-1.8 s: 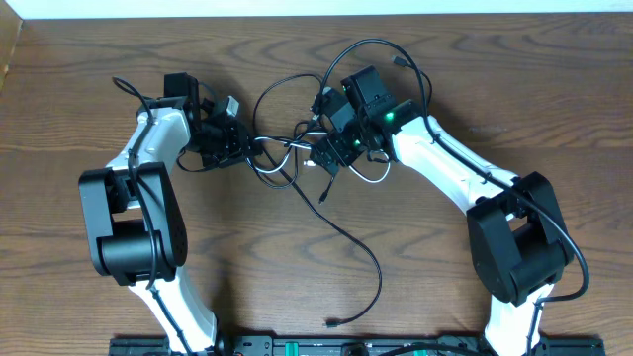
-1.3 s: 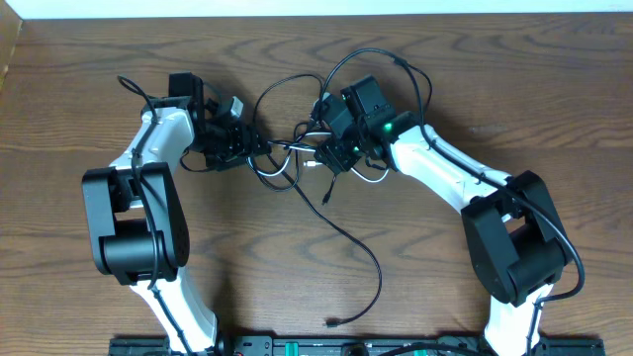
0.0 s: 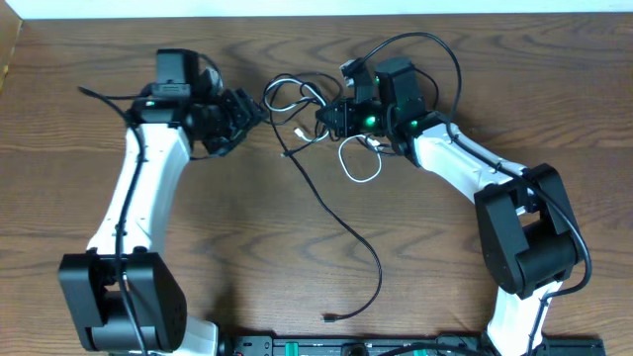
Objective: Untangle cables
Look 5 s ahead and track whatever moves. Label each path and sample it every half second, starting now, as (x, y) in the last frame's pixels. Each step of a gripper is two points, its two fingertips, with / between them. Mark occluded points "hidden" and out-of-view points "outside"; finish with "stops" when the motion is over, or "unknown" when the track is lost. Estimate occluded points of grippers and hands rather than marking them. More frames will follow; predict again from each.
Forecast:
white cable: (326, 131) (329, 132) (329, 132) (331, 128) (324, 126) (325, 119) (331, 110) (345, 101) (359, 93) (343, 98) (326, 108)
long black cable: (322, 188) (322, 188) (322, 188) (322, 188) (321, 188) (316, 186) (316, 183) (334, 181) (352, 178) (343, 184) (331, 192)
looped black cable: (358, 110) (358, 110) (358, 110) (361, 110) (360, 112) (365, 108) (372, 103) (381, 103) (391, 103) (376, 107) (361, 113)
robot's left gripper: (246, 134)/(267, 113) (258, 126)/(273, 99) (271, 116)/(281, 92) (284, 107)/(285, 106) (280, 97)/(280, 96) (263, 95)/(263, 94) (264, 94)/(264, 93) (237, 73)/(237, 72) (274, 80)/(274, 73) (285, 122)/(309, 107) (278, 119)/(303, 104)
robot's right gripper: (318, 114)/(318, 114) (314, 117)/(314, 117) (312, 119)/(312, 119) (312, 120)/(312, 120) (330, 127)/(330, 127) (362, 113)/(362, 113) (399, 97)/(399, 97) (495, 93)/(495, 93) (420, 103)/(420, 103) (369, 109)/(369, 109) (353, 111)/(353, 111)

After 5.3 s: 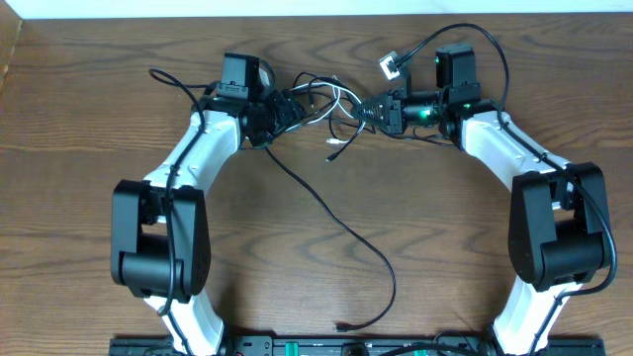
white cable: (327, 109) (328, 109) (324, 110) (323, 114) (322, 117) (335, 123) (349, 129) (347, 133) (341, 135) (340, 135) (336, 133)
long black cable: (331, 192) (331, 192) (329, 193) (329, 193) (328, 193) (312, 181) (296, 169) (298, 173) (304, 181) (308, 185) (305, 191)
looped black cable: (361, 113) (359, 113) (354, 113) (357, 116) (361, 119) (355, 116) (349, 113) (346, 112) (344, 111) (343, 110) (329, 113)
robot's left gripper: (281, 128)/(305, 111) (285, 136)/(307, 113) (289, 139)/(308, 116) (302, 125)/(304, 123) (289, 99)/(290, 98) (251, 91)/(252, 90) (179, 87)/(181, 85) (160, 74)/(162, 73) (177, 115)/(179, 114) (202, 143)/(204, 142) (211, 135)/(243, 117)
robot's right gripper: (353, 111)/(353, 111) (349, 113)/(349, 113) (347, 114)/(347, 114) (344, 115)/(344, 115) (355, 118)/(355, 118) (377, 121)/(377, 121) (402, 120)/(402, 120) (402, 111)/(402, 111) (407, 109)/(407, 109) (395, 110)/(395, 110) (374, 99)/(374, 99)

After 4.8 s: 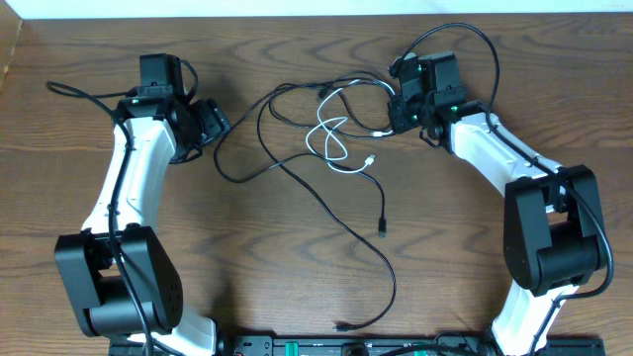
white cable: (343, 131) (326, 135) (300, 166) stops
long black cable: (309, 188) (301, 196) (288, 213) stops
looped black cable: (340, 107) (312, 123) (286, 147) stops
robot's left gripper: (191, 146)/(223, 126) (225, 122)/(255, 107) (240, 140)/(258, 127) (247, 132)/(248, 131) stops
robot's right gripper: (392, 104)/(392, 104) (354, 124)/(354, 124) (320, 159)/(320, 159) (300, 149)/(314, 136) (307, 125)/(319, 116) (309, 131)/(327, 122) (257, 131)/(279, 120) (230, 149)/(261, 157) (257, 168)/(293, 188) (272, 151)/(298, 165) (273, 152)/(292, 163)

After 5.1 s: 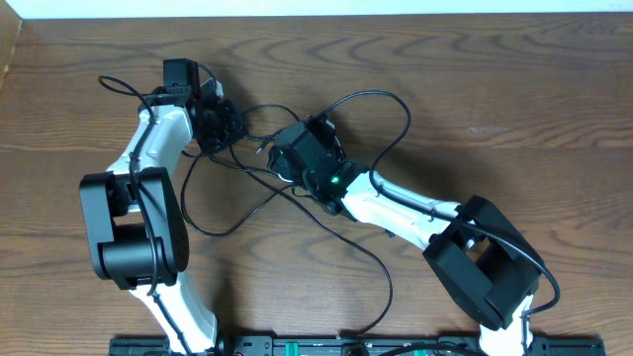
white cable: (304, 166) (304, 166) (304, 162) (292, 129) (294, 86) (356, 70) (482, 64) (514, 57) (500, 63) (502, 96) (496, 137)
robot's right gripper: (273, 148)/(290, 159) (282, 152)/(290, 157) (277, 142)/(277, 142) (261, 103)/(261, 103) (272, 65)/(272, 65) (340, 31)/(340, 31) outside (458, 20)/(458, 20) (500, 29)/(500, 29) (518, 80)/(518, 80) (493, 110)/(503, 125)

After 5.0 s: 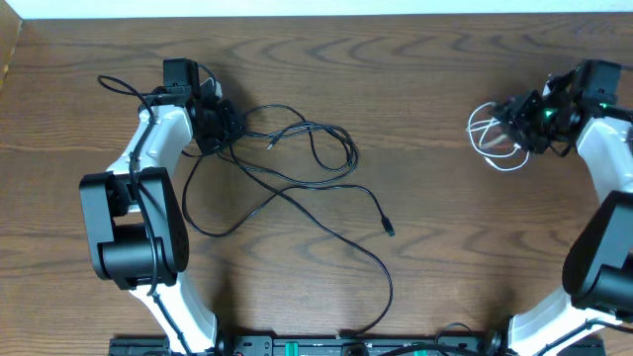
white cable: (496, 137) (497, 139) (497, 143) (500, 152) (514, 137) (520, 130) (520, 131) (522, 132) (526, 128) (530, 125) (533, 124)
robot's right gripper: (493, 110)/(503, 125) (508, 136)/(536, 162) (523, 166)/(546, 185) (530, 171)/(530, 171) (542, 126)/(542, 126) (530, 111)/(569, 133) (535, 101)/(575, 123) (515, 110)/(554, 130) (541, 147)/(541, 147) (559, 130)/(559, 130) (558, 83)/(594, 112)

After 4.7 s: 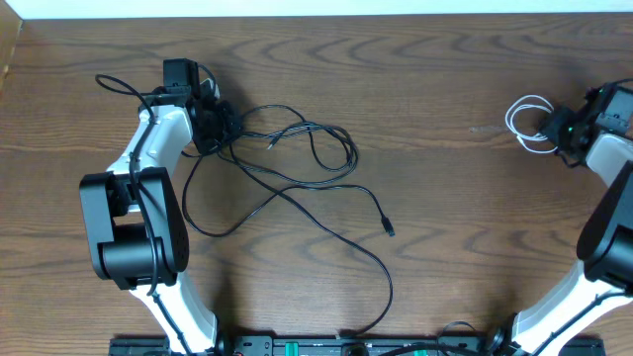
looped black cable: (301, 145) (301, 145) (301, 145) (301, 146) (301, 147) (297, 140) (292, 126) (291, 120) stops
robot's left gripper: (240, 133)/(242, 132) (240, 133)/(242, 132) (245, 132)/(246, 132) (254, 132)/(257, 130) (254, 132)/(257, 130) (254, 132)/(257, 130) (276, 129)/(287, 125) (301, 128)/(313, 130) (307, 133)/(323, 137) (303, 132)/(304, 132) (291, 131)/(313, 132)
robot's right gripper: (546, 117)/(566, 133) (521, 98)/(554, 125) (416, 99)/(416, 99) (341, 152)/(341, 152) (333, 151)/(346, 151) (334, 167)/(344, 166) (319, 115)/(319, 115) (331, 96)/(331, 96) (322, 92)/(322, 92) (323, 103)/(323, 103) (327, 105)/(327, 105)

